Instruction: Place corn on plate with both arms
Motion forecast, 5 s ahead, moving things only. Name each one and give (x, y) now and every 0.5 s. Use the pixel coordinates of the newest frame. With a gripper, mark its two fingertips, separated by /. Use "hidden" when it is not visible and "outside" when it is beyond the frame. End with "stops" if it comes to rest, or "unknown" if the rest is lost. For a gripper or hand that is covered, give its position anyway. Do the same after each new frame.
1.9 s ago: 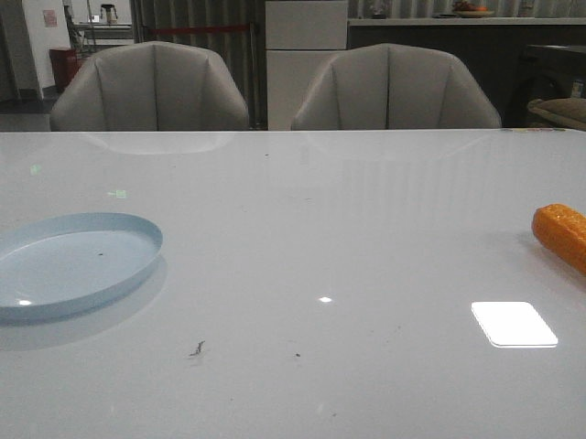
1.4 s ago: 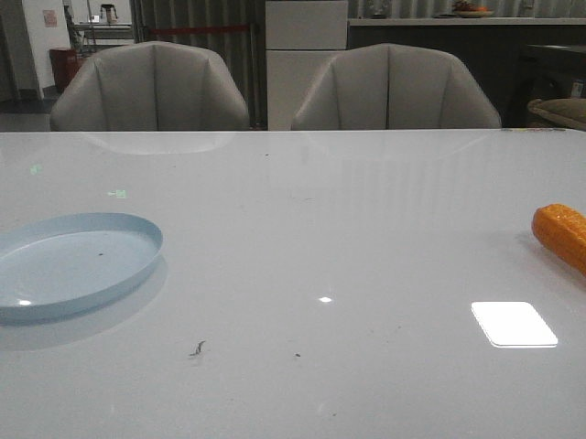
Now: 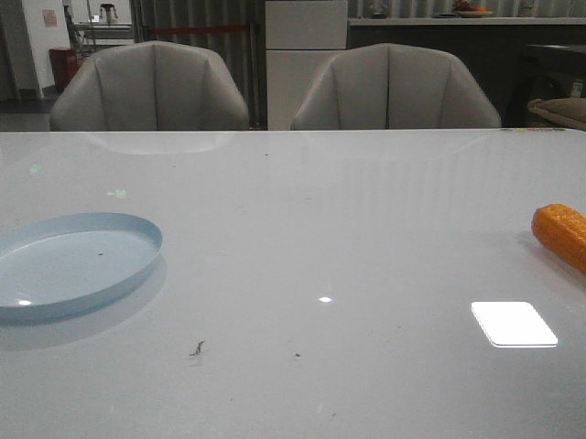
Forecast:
light blue plate: (58, 264) (58, 264) (58, 264) (58, 264) (58, 264) (58, 264) (84, 233) (187, 206) (267, 204) (286, 238) (298, 259)
robot's left gripper: outside outside outside outside outside/(5, 249) outside/(18, 262) (5, 234)/(17, 234) (114, 142)/(124, 142) (218, 191)/(228, 192) (216, 246)/(241, 249) (181, 167)/(216, 178)

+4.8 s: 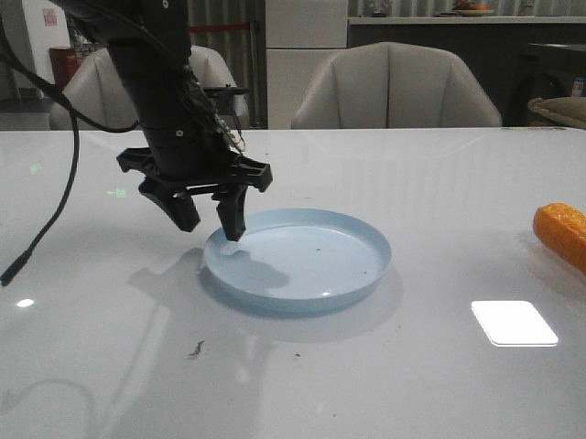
orange corn cob: (580, 242) (580, 242) (580, 242) (580, 242) (582, 242) (584, 233) (433, 205) (331, 218) (321, 239) stops
robot's left gripper: (199, 235)/(236, 242) (107, 14)/(147, 19) outside outside outside outside outside stops
robot's right gripper: outside outside (545, 180)/outside (559, 218)/outside (558, 245)/outside (550, 234)/outside (377, 144)/(416, 139) (291, 247)/(330, 234) (271, 206)/(323, 195) outside outside

